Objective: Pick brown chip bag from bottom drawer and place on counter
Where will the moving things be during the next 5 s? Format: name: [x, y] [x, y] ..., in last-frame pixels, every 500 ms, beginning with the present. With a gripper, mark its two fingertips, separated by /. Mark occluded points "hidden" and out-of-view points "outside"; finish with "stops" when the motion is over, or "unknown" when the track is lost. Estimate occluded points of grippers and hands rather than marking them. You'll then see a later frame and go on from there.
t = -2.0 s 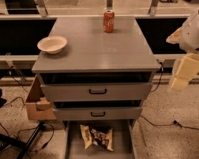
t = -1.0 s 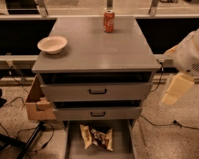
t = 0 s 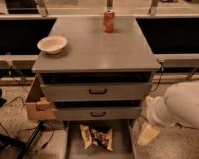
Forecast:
white robot gripper with yellow fingers: [141, 144]/[147, 98] [137, 145]/[147, 103] [134, 149]/[144, 110] [130, 153]/[140, 116] [126, 157]/[135, 122] [122, 157]/[129, 125] [119, 157]/[126, 127] [113, 157]/[118, 129] [106, 157]/[110, 130] [101, 155]/[104, 130] [98, 150]/[101, 126]

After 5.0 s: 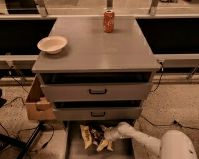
brown chip bag: [97, 137] [97, 137] [97, 137] [98, 136] [101, 135] [106, 136] [109, 146] [114, 151] [119, 146] [120, 142] [120, 138]
white robot gripper with yellow fingers: [98, 150]/[101, 126] [96, 144]/[98, 128] [95, 140]/[98, 130] [96, 138]/[98, 131] [99, 137]/[101, 130] [104, 138]/[105, 131] [106, 148]/[108, 140] [113, 152]/[114, 143] [118, 147]/[120, 137] [118, 143]/[120, 132] [118, 138]/[120, 128]

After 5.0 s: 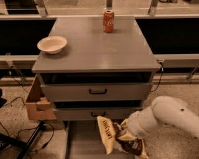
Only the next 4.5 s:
brown chip bag: [120, 138] [131, 117] [146, 94] [152, 65] [157, 42] [153, 32] [143, 26] [134, 29] [128, 34] [124, 38]
white robot gripper with yellow fingers: [118, 138]/[120, 128] [131, 117]/[134, 108] [145, 93]/[149, 84] [150, 62]/[153, 55] [153, 35]/[156, 29] [148, 26]/[152, 21] [138, 21]/[142, 16] [131, 24]/[134, 18] [127, 26]/[133, 17] [124, 28]/[132, 17]

